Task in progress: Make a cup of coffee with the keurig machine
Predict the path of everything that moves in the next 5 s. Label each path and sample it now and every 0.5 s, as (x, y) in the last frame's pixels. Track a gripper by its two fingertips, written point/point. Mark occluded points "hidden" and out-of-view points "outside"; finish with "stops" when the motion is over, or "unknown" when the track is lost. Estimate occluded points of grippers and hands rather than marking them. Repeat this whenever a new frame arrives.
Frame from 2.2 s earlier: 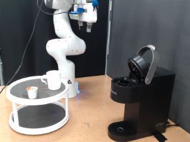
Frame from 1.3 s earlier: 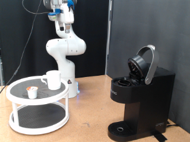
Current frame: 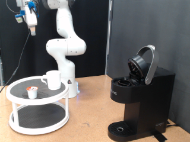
white coffee pod with orange top: (32, 92) (32, 92) (32, 92) (32, 92) (32, 92) (32, 92) (32, 92) (32, 92) (31, 85) (36, 77) (50, 73)
gripper: (31, 33)/(33, 35) (29, 38)/(31, 40) (29, 55)/(29, 58) (29, 71)/(30, 76) (29, 82)/(31, 89) (31, 85)/(33, 92) (33, 87)/(35, 94) (33, 89)/(35, 93) (33, 82)/(34, 86) (33, 75)/(34, 77) (54, 69)/(55, 71)

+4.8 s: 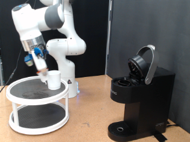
white coffee pod with orange top: (43, 75) (60, 70) (75, 62) (83, 60) (96, 57) (108, 53) (118, 52) (120, 61) (122, 70) (122, 77) (124, 81)
gripper: (44, 72)/(45, 75) (60, 67)/(61, 69) (74, 60)/(75, 62) (81, 58)/(85, 59) (95, 53)/(99, 54) (110, 48)/(115, 48) (115, 48)/(121, 49) (117, 57)/(123, 58) (119, 67)/(125, 69) (119, 75)/(124, 76) (117, 76)/(126, 79)

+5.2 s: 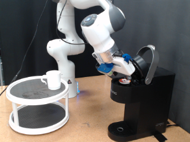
gripper: (117, 75)/(127, 79) (116, 70)/(126, 73) (118, 60)/(126, 63) (118, 44)/(127, 45) (122, 42)/(131, 43) (137, 39)/(148, 40) (149, 39)/(160, 40) (151, 41)/(163, 42) (154, 42)/(159, 43) (157, 47)/(157, 47) (154, 45)/(154, 45)

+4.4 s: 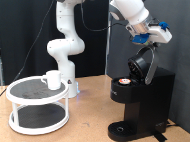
coffee machine lid with silver handle: (143, 64) (142, 64) (141, 64) (137, 66) (132, 72) (131, 75) (130, 78) stops
gripper: (156, 46)/(157, 46) (155, 46)/(155, 46) (150, 46)/(150, 46) (142, 46)/(142, 46) (129, 62)/(129, 62) (123, 75)/(123, 75) (123, 75)/(123, 75) (126, 72)/(126, 72) (128, 65)/(128, 65) (121, 59)/(121, 59) (115, 57)/(115, 57)

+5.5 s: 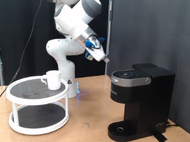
gripper: (108, 61)/(108, 61) (99, 56)/(99, 56) (91, 54)/(91, 54) (76, 48)/(76, 48) (70, 49)/(70, 49) (54, 44)/(54, 44) (44, 44)/(44, 44) (43, 51)/(43, 52) (44, 64)/(44, 67) (46, 71)/(46, 76) (45, 74)/(46, 79)

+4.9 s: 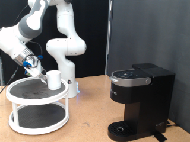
white mug: (53, 80) (53, 80) (53, 77) (54, 74) (54, 69) (60, 72) (74, 77) (86, 79) (89, 83) (89, 94) (90, 102)
gripper: (45, 74)/(46, 78) (45, 75)/(45, 79) (45, 78)/(45, 78) (45, 78)/(45, 78) (46, 69)/(46, 69) (52, 72)/(52, 72) (66, 76)/(66, 76) (80, 78)/(80, 78) (81, 81)/(81, 81) (81, 92)/(81, 92) (83, 99)/(83, 99)

